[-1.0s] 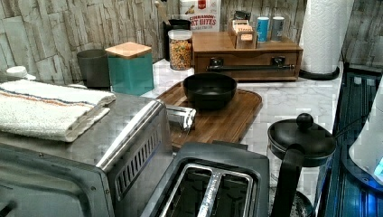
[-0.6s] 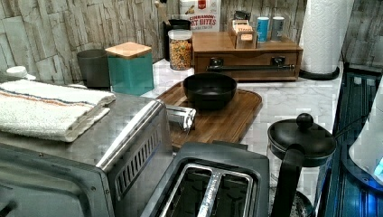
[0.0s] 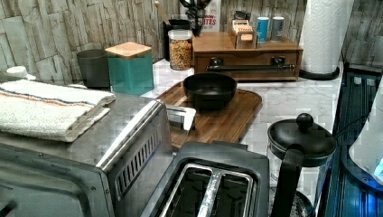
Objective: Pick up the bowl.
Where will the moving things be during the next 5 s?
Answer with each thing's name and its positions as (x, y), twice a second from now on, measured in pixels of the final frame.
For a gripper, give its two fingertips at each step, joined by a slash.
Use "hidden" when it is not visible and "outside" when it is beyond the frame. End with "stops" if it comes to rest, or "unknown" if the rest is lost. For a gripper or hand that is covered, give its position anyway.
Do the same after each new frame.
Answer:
black bowl: (210, 91) (210, 91) (210, 91) (210, 91) (210, 91) (210, 91) (210, 91) (205, 88) (202, 80) (183, 53) (159, 27)
black robot gripper: (194, 34)/(198, 37) (206, 42)/(223, 43) (217, 49)/(248, 50) (219, 66)/(251, 66) (221, 85)/(252, 86) (224, 90)/(250, 92) (229, 94)/(242, 96) (227, 89)/(232, 90) (227, 81)/(230, 82) (208, 51)/(212, 53) (182, 22)/(186, 22)

